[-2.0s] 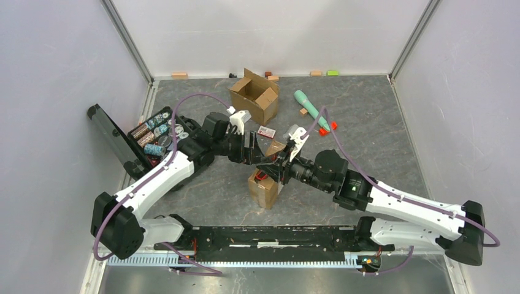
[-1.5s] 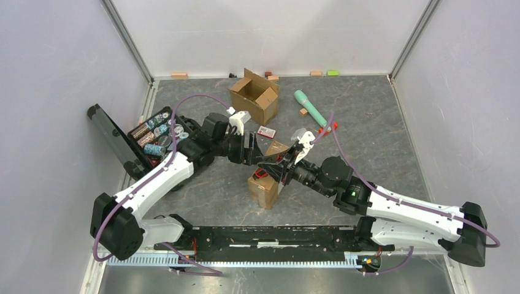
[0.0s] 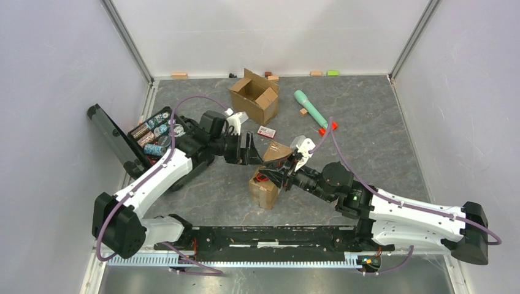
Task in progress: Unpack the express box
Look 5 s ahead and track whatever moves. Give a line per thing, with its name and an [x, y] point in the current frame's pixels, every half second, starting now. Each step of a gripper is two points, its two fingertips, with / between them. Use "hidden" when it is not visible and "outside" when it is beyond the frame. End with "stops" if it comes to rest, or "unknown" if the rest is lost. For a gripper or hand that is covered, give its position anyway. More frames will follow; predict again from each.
robot's left gripper: [250, 161]/[263, 163] [245, 170]/[255, 171] [248, 176]/[255, 177] [253, 176]/[253, 176] stops

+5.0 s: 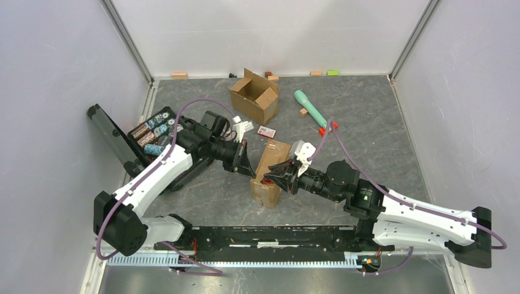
red box cutter: [272, 179] [278, 182] [276, 178] [266, 174] [265, 174] [265, 176] [270, 179] [273, 182] [277, 183] [281, 185] [275, 182]
robot's left gripper: [254, 175]/[254, 175] [254, 175]/[254, 175] [253, 175]/[253, 175] [253, 175]/[253, 175] [253, 175]/[253, 175] [253, 175]/[253, 175] [254, 175]/[254, 175] [254, 176]/[254, 176] [253, 175]/[253, 175] [249, 172]/[249, 172] [242, 164]/[250, 166]
robot's right gripper: [265, 173]/[267, 169] [272, 176]/[274, 171] [270, 170]/[273, 165] [259, 166]/[262, 162] [258, 167]/[260, 163] [258, 169]/[261, 165] [263, 171]/[265, 167] [266, 176]/[268, 171] [269, 179]/[271, 174] [275, 178]/[277, 173] [267, 175]/[269, 170]

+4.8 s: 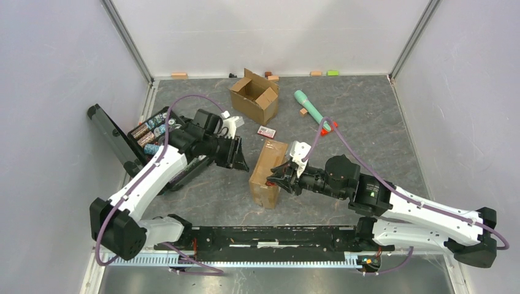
red box cutter: [276, 182] [274, 182] [270, 182] [267, 182] [269, 183] [271, 188] [269, 183] [264, 176] stops
robot's right gripper: [268, 175]/[270, 170] [266, 175]/[268, 170] [259, 175]/[261, 170] [259, 176]/[261, 171] [261, 176]/[263, 171] [262, 186]/[264, 181] [262, 174]/[264, 169] [257, 169]/[259, 164] stops

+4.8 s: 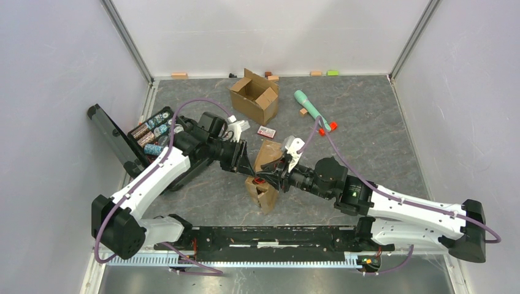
taped cardboard express box: [265, 175] [264, 175] [264, 175] [266, 173] [270, 171] [271, 171] [271, 171] [270, 169] [269, 164] [279, 155] [279, 150]
red box cutter: [264, 179] [262, 179] [259, 184] [264, 170] [311, 162] [324, 158] [327, 155] hidden [331, 150] stops
robot's left gripper: [250, 173]/[254, 174] [249, 174]/[254, 175] [250, 175]/[254, 175] [250, 169]/[254, 170] [252, 158]/[263, 161] [232, 165]/[247, 172] [240, 186]/[255, 194] [250, 178]/[258, 182] [272, 180]/[272, 180] [290, 152]/[290, 152] [296, 144]/[296, 144]
robot's right gripper: [257, 171]/[260, 167] [255, 172]/[257, 168] [248, 179]/[251, 174] [256, 159]/[260, 155] [312, 151]/[316, 150] [328, 158]/[332, 158] [323, 158]/[338, 159] [296, 162]/[309, 161] [270, 152]/[283, 151] [294, 135]/[309, 135] [298, 152]/[314, 147]

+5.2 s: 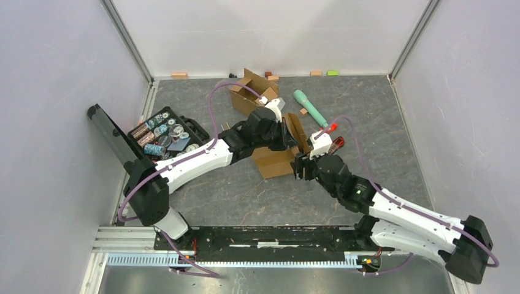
taped cardboard express box: [279, 149] [278, 146] [288, 123] [277, 104] [267, 104] [271, 130] [277, 156] [277, 156] [281, 138] [275, 143] [279, 135]
robot's left gripper: [297, 144]/[297, 144] [294, 144]/[300, 144] [247, 118]/[261, 116] [243, 148]/[255, 140] [258, 137]/[266, 128] [256, 133]/[262, 124] [254, 146]/[264, 138] [246, 160]/[261, 155] [250, 138]/[268, 135] [246, 148]/[263, 145] [244, 153]/[261, 150]
robot's right gripper: [292, 161]/[308, 155] [301, 156]/[301, 156] [298, 138]/[298, 138] [278, 116]/[278, 116] [263, 122]/[263, 122] [282, 130]/[282, 130] [281, 160]/[281, 160] [287, 166]/[287, 166] [285, 154]/[285, 154] [283, 163]/[283, 163] [285, 152]/[285, 152]

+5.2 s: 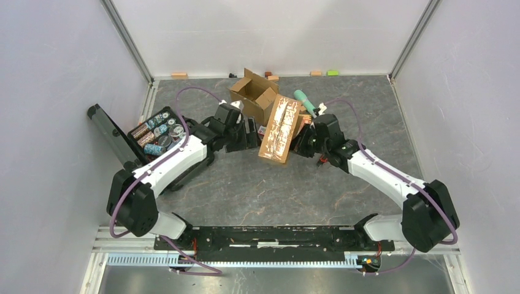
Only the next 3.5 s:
taped cardboard express box: [282, 130] [277, 137] [267, 154] [263, 160] [259, 167] [256, 170] stops
robot's left gripper: [245, 148]/[262, 145] [228, 143]/[246, 139] [221, 149]/[239, 146] [216, 147]/[234, 143] [220, 167]/[236, 163] [221, 172]/[237, 168] [217, 160]/[235, 156] [206, 129]/[227, 126]
robot's right gripper: [286, 147]/[286, 147] [299, 150]/[299, 150] [289, 162]/[289, 162] [265, 179]/[265, 179] [244, 173]/[244, 173] [241, 191]/[246, 186] [233, 176]/[246, 165] [236, 149]/[261, 132]

